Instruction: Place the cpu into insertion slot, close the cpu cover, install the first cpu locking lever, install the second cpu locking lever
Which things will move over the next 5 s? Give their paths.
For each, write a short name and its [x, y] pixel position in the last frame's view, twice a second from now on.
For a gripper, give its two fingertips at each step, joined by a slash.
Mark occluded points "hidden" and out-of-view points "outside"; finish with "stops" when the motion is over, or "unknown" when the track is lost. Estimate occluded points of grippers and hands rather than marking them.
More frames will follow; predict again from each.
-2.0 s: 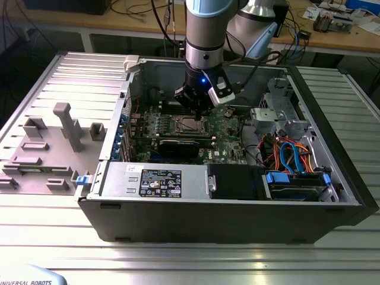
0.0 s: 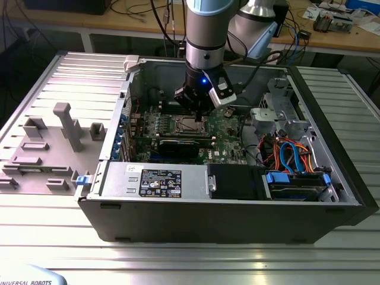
gripper: [199, 120]/[198, 120] [199, 120]/[198, 120] [199, 120]/[198, 120] [199, 120]/[198, 120] [199, 122]/[198, 122] [198, 124]/[197, 124] [197, 125]/[197, 125] [197, 127]/[196, 127] [193, 127]/[193, 127] [188, 128]/[187, 128] [187, 129]/[187, 129]

